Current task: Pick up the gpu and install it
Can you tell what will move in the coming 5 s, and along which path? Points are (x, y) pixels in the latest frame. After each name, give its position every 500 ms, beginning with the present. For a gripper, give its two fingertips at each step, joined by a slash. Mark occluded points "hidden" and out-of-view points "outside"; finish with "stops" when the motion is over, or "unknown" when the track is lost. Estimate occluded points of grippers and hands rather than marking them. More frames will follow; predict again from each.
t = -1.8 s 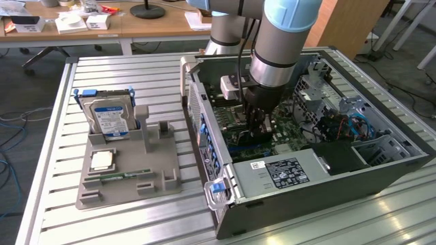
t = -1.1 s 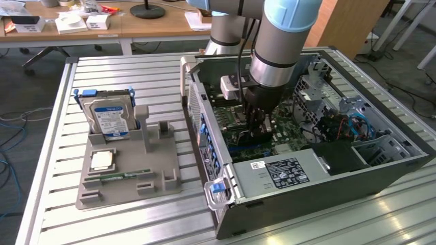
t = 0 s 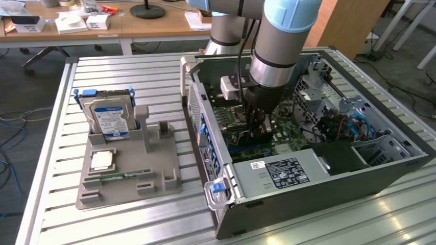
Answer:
gripper: (247, 136)/(249, 141) (247, 136)/(249, 141) (247, 136)/(249, 141) (247, 136)/(249, 141) (247, 135)/(249, 141) (246, 132)/(251, 144) (246, 131)/(251, 145) (246, 131)/(251, 145) (245, 129)/(252, 146) (245, 127)/(253, 144) (247, 122)/(254, 140)

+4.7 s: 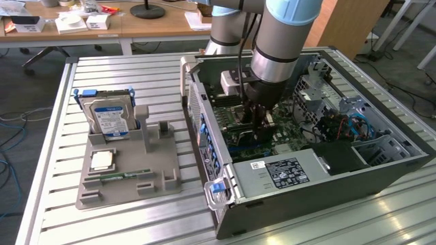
gripper: (246, 125)/(253, 142) (247, 121)/(255, 138) (248, 116)/(256, 134) (249, 113)/(257, 131) (250, 110)/(258, 128) (251, 106)/(259, 124) (251, 106)/(260, 123) (251, 106)/(260, 123) (251, 106)/(260, 123) (252, 107)/(259, 123) (253, 112)/(257, 119)

